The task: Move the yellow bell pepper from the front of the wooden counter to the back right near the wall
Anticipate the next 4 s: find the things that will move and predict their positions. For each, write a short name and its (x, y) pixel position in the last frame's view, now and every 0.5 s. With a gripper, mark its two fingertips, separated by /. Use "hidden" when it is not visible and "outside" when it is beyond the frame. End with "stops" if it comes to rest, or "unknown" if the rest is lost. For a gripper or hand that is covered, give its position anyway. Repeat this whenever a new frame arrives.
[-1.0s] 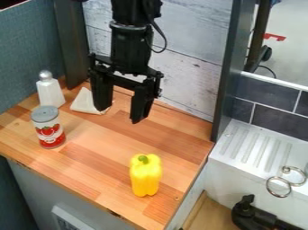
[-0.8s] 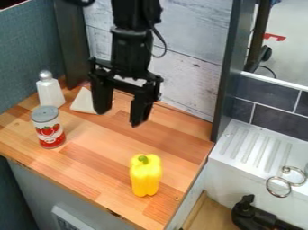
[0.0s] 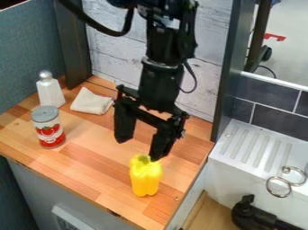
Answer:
yellow bell pepper: (145, 175) (145, 175) (145, 175) (147, 158) (149, 140) (151, 123) (154, 120) (157, 121) (158, 121)
black robot gripper: (123, 141)/(155, 160) (120, 153)/(149, 170) (122, 158)/(149, 174) (129, 141)/(149, 153) (135, 125)/(149, 133) (142, 109)/(149, 113) (143, 107)/(152, 110) (143, 107)/(155, 111) (143, 108)/(157, 112)

